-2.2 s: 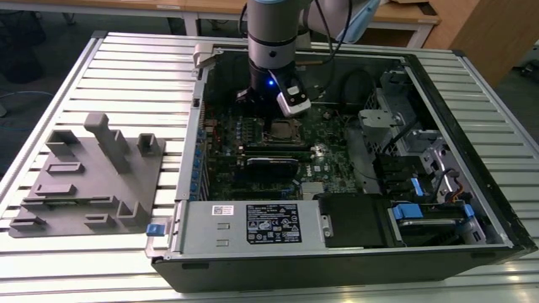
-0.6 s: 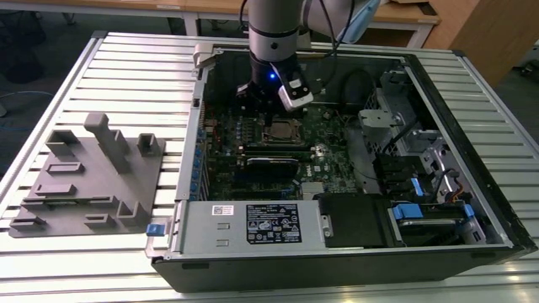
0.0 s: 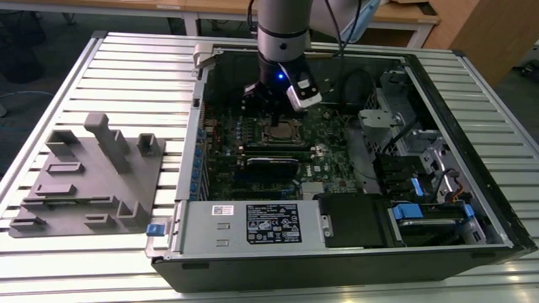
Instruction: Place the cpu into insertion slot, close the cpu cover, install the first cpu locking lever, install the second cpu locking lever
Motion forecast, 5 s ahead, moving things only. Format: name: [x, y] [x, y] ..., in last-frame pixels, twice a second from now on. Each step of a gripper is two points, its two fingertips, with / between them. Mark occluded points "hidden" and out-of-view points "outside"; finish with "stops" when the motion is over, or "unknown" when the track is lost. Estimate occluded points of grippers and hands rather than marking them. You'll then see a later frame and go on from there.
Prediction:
gripper: [276, 129]/[276, 129] [282, 129]/[282, 129] [284, 129]/[284, 129] [285, 129]/[285, 129] [285, 128]/[285, 128] [285, 127]/[285, 127] [286, 122]/[286, 122] stops

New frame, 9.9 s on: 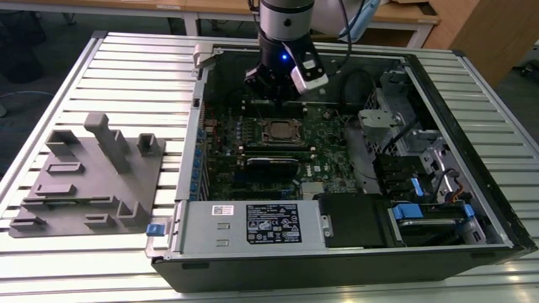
gripper: [279, 118]/[279, 118] [279, 118]/[279, 118] [279, 118]/[279, 118] [278, 118]/[278, 118] [278, 118]/[278, 118] [277, 118]/[276, 118] [273, 118]/[273, 118] [268, 118]/[268, 118] stops

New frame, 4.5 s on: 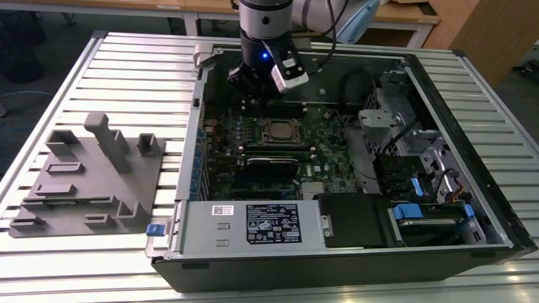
gripper: [265, 118]/[265, 118] [265, 117]/[265, 117] [265, 117]/[265, 117] [264, 117]/[264, 117] [260, 117]/[259, 117] [258, 117]/[258, 117] [258, 115]/[257, 115] [254, 115]/[254, 115] [252, 114]/[252, 114] stops

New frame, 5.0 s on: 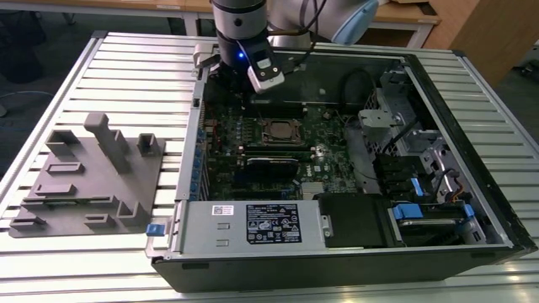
metal cpu locking lever: [257, 109] [257, 109] [257, 109] [257, 109] [257, 109] [257, 109] [257, 109] [259, 108] [263, 109] [270, 110] [275, 112]
gripper: [250, 111]/[249, 111] [249, 109]/[249, 109] [249, 106]/[249, 106] [249, 106]/[249, 106] [249, 107]/[249, 107] [249, 106]/[249, 106] [250, 106]/[249, 106] [252, 106]/[251, 106] [256, 106]/[256, 106] [262, 106]/[262, 106] [267, 106]/[267, 106]

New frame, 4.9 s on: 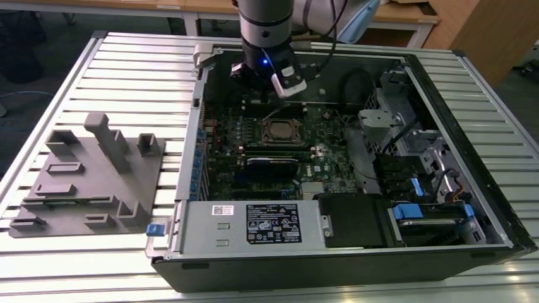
gripper: [266, 106]/[266, 106] [271, 106]/[270, 106] [274, 106]/[273, 106] [274, 106]/[274, 106] [276, 107]/[276, 107] [279, 108]/[279, 108] [280, 110]/[279, 110] stops

